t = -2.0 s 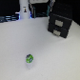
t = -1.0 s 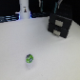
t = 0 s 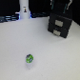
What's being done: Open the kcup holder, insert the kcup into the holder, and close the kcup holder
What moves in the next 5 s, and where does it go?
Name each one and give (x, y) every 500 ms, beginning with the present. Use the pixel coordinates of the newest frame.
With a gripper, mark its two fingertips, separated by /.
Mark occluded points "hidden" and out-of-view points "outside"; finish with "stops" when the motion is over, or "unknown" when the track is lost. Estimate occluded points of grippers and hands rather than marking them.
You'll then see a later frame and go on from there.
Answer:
black k-cup holder drawer with silver handle: (60, 21) (60, 21) (60, 21) (60, 21) (60, 21) (60, 22) (60, 22) (60, 23) (59, 25) (59, 27) (58, 28)
robot gripper with teal fingertips: (52, 9)/(64, 13) (55, 13)/(66, 17) (56, 19)/(66, 23) (55, 24)/(64, 28) (54, 25)/(63, 28) (55, 25)/(63, 28) (54, 26)/(62, 29) (53, 28)/(62, 31) (52, 31)/(61, 35) (51, 34)/(60, 38) (50, 37)/(60, 42)

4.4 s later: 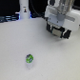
black k-cup holder drawer with silver handle: (59, 27) (58, 28) (58, 29) stops
robot gripper with teal fingertips: (52, 34)/(60, 38) (51, 36)/(60, 41) (50, 39)/(59, 44) (46, 41)/(57, 49) (41, 42)/(54, 53) (31, 46)/(40, 61) (26, 50)/(32, 69) (26, 53)/(31, 72) (26, 55)/(30, 73) (27, 55)/(31, 73) (27, 55)/(31, 73)

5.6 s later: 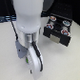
white k-cup with green lid: (30, 61) (30, 62) (31, 61) (36, 50) (45, 36) (53, 25) (60, 18) (65, 17) (66, 16) (64, 17) (63, 18)
robot gripper with teal fingertips: (28, 56)/(31, 73) (28, 58)/(31, 70) (29, 57)/(32, 69) (33, 45)/(38, 56) (41, 32)/(49, 39) (49, 23)/(57, 28) (56, 16)/(65, 20) (60, 14)/(69, 18) (61, 14)/(70, 18) (60, 15)/(68, 18) (59, 16)/(67, 19)

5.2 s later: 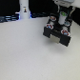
white k-cup with green lid: (62, 18) (61, 18) (61, 19) (61, 22) (61, 19) (60, 20) (60, 21) (60, 23) (59, 25) (58, 26) (58, 27)
robot gripper with teal fingertips: (59, 16)/(66, 19) (58, 16)/(65, 19) (57, 18)/(65, 21) (57, 21)/(65, 24) (57, 17)/(65, 20) (57, 18)/(64, 21) (56, 20)/(64, 23) (56, 22)/(63, 25) (56, 24)/(63, 26) (55, 24)/(66, 27) (54, 23)/(67, 27)

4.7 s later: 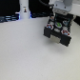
black k-cup holder drawer with silver handle: (58, 30) (58, 30) (58, 30) (58, 30) (58, 30) (58, 30) (58, 29) (59, 27) (59, 25) (60, 23) (60, 22)
robot gripper with teal fingertips: (55, 23)/(68, 27) (54, 23)/(67, 27) (53, 23)/(67, 27) (51, 32)/(66, 37) (49, 38)/(64, 43) (49, 41)/(63, 45) (50, 42)/(63, 42) (53, 39)/(64, 38) (58, 34)/(67, 33) (61, 29)/(70, 27) (61, 26)/(70, 24)

